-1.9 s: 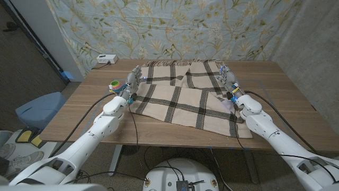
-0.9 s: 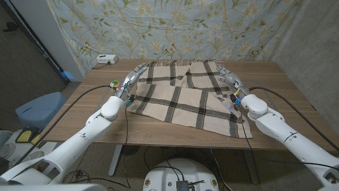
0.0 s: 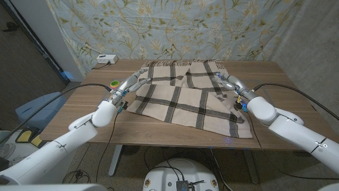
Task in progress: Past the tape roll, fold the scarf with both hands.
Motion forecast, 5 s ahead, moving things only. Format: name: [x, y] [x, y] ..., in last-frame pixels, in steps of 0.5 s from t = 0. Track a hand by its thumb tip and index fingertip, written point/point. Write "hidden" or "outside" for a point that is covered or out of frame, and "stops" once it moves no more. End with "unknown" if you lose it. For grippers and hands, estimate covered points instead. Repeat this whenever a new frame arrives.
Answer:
left robot hand: [151, 79]/[148, 70] [151, 85]/[148, 75] [150, 91]/[148, 80] [150, 97]/[149, 86] [149, 103]/[149, 92] [148, 108]/[149, 96] [148, 109]/[148, 97] [148, 110]/[148, 97] [148, 112]/[148, 97] [146, 113]/[148, 99] [143, 115]/[147, 104]
right robot hand: [213, 80]/[217, 74] [213, 88]/[218, 81] [214, 96]/[219, 88] [216, 104]/[219, 95] [218, 112]/[222, 103] [222, 120]/[226, 112] [224, 129]/[227, 118] [224, 133]/[227, 119] [225, 128]/[227, 118] [226, 125]/[225, 118] [225, 123]/[222, 120]

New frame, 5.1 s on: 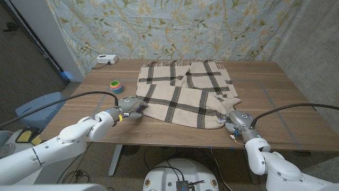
beige plaid scarf: [186, 94] [186, 93] [185, 91] [185, 89] [184, 89] [182, 90] [181, 90] [180, 89] [178, 87] [177, 85] [176, 81]
left robot hand: [142, 115]/[147, 105] [142, 109]/[146, 104] [140, 106]/[142, 101] [136, 98]/[139, 93] [137, 89]/[141, 84] [139, 86]/[142, 80] [140, 81]/[144, 74] [139, 71]/[143, 63] [135, 57]/[139, 49] [132, 46]/[137, 38] [132, 40]/[135, 32]
right robot hand: [225, 123]/[222, 120] [227, 120]/[227, 115] [229, 119]/[227, 114] [229, 117]/[228, 113] [229, 116]/[228, 112] [233, 112]/[231, 108] [237, 105]/[235, 101] [239, 93]/[236, 88] [239, 77]/[236, 72] [236, 62]/[233, 56] [230, 49]/[227, 44]

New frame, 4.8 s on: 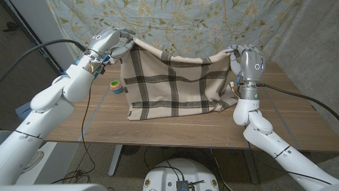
beige plaid scarf: [176, 82] [175, 79] [175, 77] [175, 75] [174, 75] [175, 77] [176, 83] [177, 86] stops
left robot hand: [132, 41]/[136, 33] [132, 37]/[133, 30] [132, 37]/[133, 31] [132, 37]/[132, 32] [134, 38]/[133, 34] [137, 41]/[137, 36] [135, 42]/[128, 32] [131, 47]/[119, 34] [133, 56]/[123, 44] [142, 60]/[136, 50] [145, 65]/[137, 57]
right robot hand: [233, 53]/[230, 48] [226, 42]/[223, 37] [221, 39]/[219, 34] [216, 36]/[215, 32] [211, 35]/[210, 31] [207, 37]/[206, 33] [204, 39]/[204, 28] [202, 44]/[203, 31] [203, 51]/[208, 42] [205, 58]/[214, 51] [203, 64]/[211, 59]

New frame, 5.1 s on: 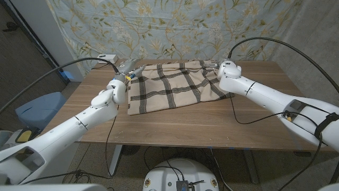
beige plaid scarf: [177, 86] [177, 86] [177, 86] [177, 86] [176, 86] [173, 86] [173, 86] [169, 86] [166, 86] [162, 84] [158, 83]
left robot hand: [145, 66]/[137, 59] [144, 74]/[140, 66] [145, 80]/[139, 73] [144, 83]/[140, 77] [144, 85]/[141, 80] [144, 85]/[141, 80] [144, 87]/[141, 81] [143, 89]/[141, 82] [141, 90]/[140, 83] stops
right robot hand: [203, 65]/[211, 61] [206, 73]/[213, 68] [208, 79]/[216, 75] [211, 82]/[217, 78] [213, 83]/[216, 79] [209, 82]/[211, 79] [209, 79]/[211, 75] [202, 69]/[203, 65] [195, 59]/[195, 55] [185, 49]/[185, 45] [171, 42]/[170, 38]

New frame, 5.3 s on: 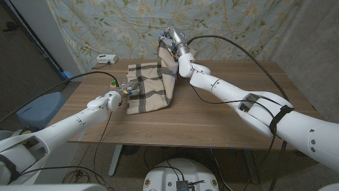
beige plaid scarf: [156, 82] [151, 83] [148, 84] [147, 87] [146, 88] [147, 89] [146, 89] stops
left robot hand: [139, 91]/[138, 83] [139, 90]/[137, 82] [138, 90]/[136, 82] [137, 90]/[135, 82] [134, 88]/[131, 80] [129, 83]/[125, 74] [120, 74]/[117, 67] [116, 68]/[113, 60] [118, 66]/[115, 58] stops
right robot hand: [161, 39]/[159, 35] [143, 41]/[142, 38] [130, 48]/[128, 45] [123, 60]/[122, 56] [122, 66]/[120, 61] [123, 63]/[122, 60] [130, 57]/[130, 54] [140, 59]/[144, 54] [154, 67]/[158, 61] [161, 73]/[164, 66] [160, 76]/[165, 71]

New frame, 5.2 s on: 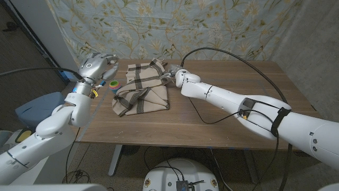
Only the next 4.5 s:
left robot hand: [118, 64]/[116, 57] [116, 64]/[116, 57] [114, 64]/[115, 57] [112, 63]/[114, 57] [110, 62]/[109, 55] [112, 64]/[105, 54] [112, 67]/[102, 57] [113, 67]/[102, 59] [120, 68]/[108, 61] [127, 70]/[115, 63]
right robot hand: [160, 77]/[165, 72] [151, 72]/[153, 73] [140, 65]/[140, 70] [131, 60]/[129, 65] [129, 64]/[123, 70] [130, 57]/[127, 67] [140, 54]/[138, 63] [150, 46]/[146, 52] [150, 39]/[145, 46] [148, 35]/[142, 43]

